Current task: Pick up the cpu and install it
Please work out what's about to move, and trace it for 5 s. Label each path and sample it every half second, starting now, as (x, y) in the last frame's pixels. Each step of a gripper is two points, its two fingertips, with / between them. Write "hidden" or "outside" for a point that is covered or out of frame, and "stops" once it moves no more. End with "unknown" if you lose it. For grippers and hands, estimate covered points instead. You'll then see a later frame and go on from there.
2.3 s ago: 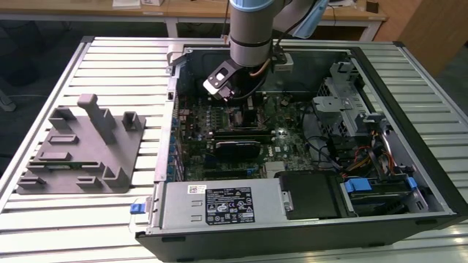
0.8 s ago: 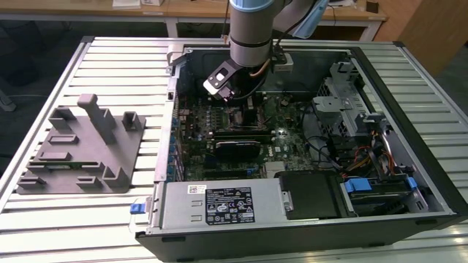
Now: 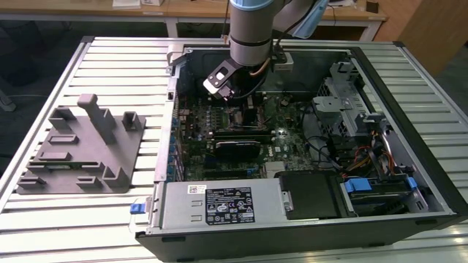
gripper: (246, 126)/(243, 111) (246, 125)/(243, 111) (245, 125)/(243, 110) (245, 125)/(243, 110) (245, 125)/(243, 110) (245, 125)/(243, 110) (245, 124)/(243, 109) (246, 123)/(244, 107) (246, 120)/(244, 105) (246, 118)/(244, 103) (247, 116)/(244, 101)

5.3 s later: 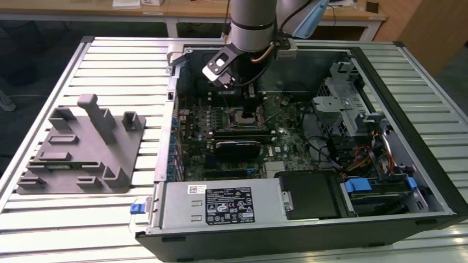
gripper: (247, 116)/(244, 101) (247, 116)/(245, 101) (246, 114)/(245, 105) (246, 111)/(245, 108) (245, 110)/(245, 109) (245, 109)/(245, 109) (246, 106)/(246, 106) stops

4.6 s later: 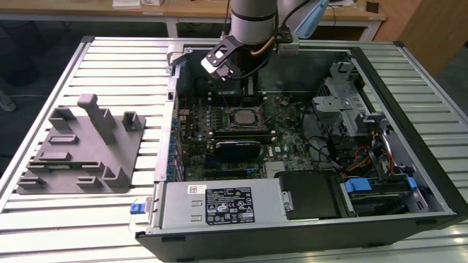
gripper: (246, 105)/(246, 105) (246, 105)/(246, 105) (247, 102)/(247, 101) (247, 98)/(247, 97) (248, 95)/(248, 95) (250, 95)/(250, 95) (255, 95)/(255, 95) (260, 95)/(260, 95) (266, 95)/(266, 94) (271, 95)/(271, 94) (275, 96)/(275, 95)

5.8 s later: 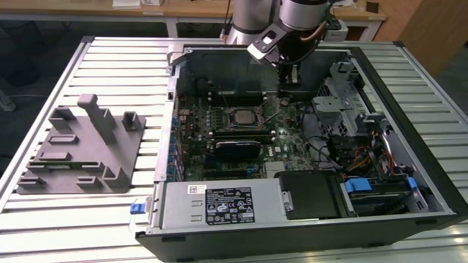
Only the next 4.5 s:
metal CPU socket load plate: (269, 110) (269, 110) (269, 110) (269, 110) (269, 110) (269, 110) (267, 110) (263, 109) (256, 110) (247, 114)
gripper: (281, 96)/(281, 96) (284, 97)/(284, 97) (285, 98)/(285, 98) (285, 101)/(285, 101) (285, 103)/(285, 103) (285, 104)/(285, 104) (282, 104)/(282, 104) (275, 104)/(275, 104) (269, 104)/(269, 104) (265, 104)/(265, 104)

